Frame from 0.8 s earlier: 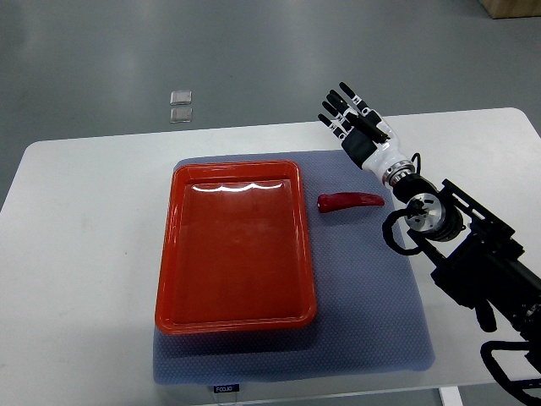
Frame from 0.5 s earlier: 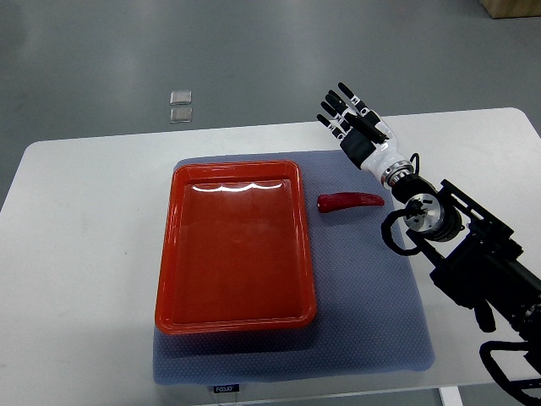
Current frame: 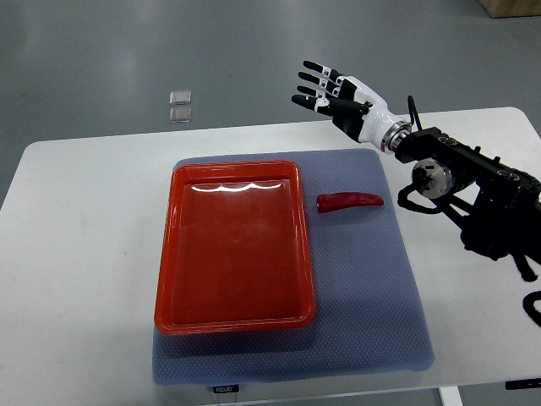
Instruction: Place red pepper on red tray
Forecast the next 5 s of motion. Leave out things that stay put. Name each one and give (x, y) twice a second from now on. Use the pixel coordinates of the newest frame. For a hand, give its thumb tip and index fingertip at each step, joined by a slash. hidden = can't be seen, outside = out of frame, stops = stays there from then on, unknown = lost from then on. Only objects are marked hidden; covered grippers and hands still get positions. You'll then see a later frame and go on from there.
red pepper: (348, 201) (348, 201) (348, 201) (348, 201) (350, 202) (349, 186) (301, 172) (254, 196) (268, 206) (264, 211) (262, 213)
five-fingered robot hand: (318, 105)/(293, 99) (323, 159)/(298, 135) (331, 204)/(305, 167) (346, 209)/(324, 181) (349, 211)/(331, 190) (348, 195)/(331, 176) (301, 182)/(283, 163) (253, 205)/(236, 186) (267, 216)/(252, 196) (265, 222)/(249, 203) (247, 217)/(230, 193)

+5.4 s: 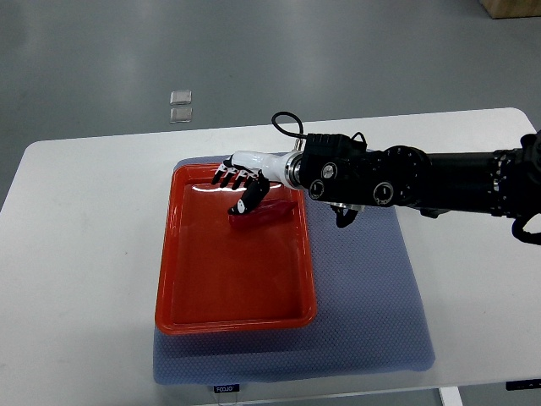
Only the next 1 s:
five-fingered robot hand: (231, 211)/(213, 183) (251, 133)/(231, 115) (331, 113)/(305, 110)

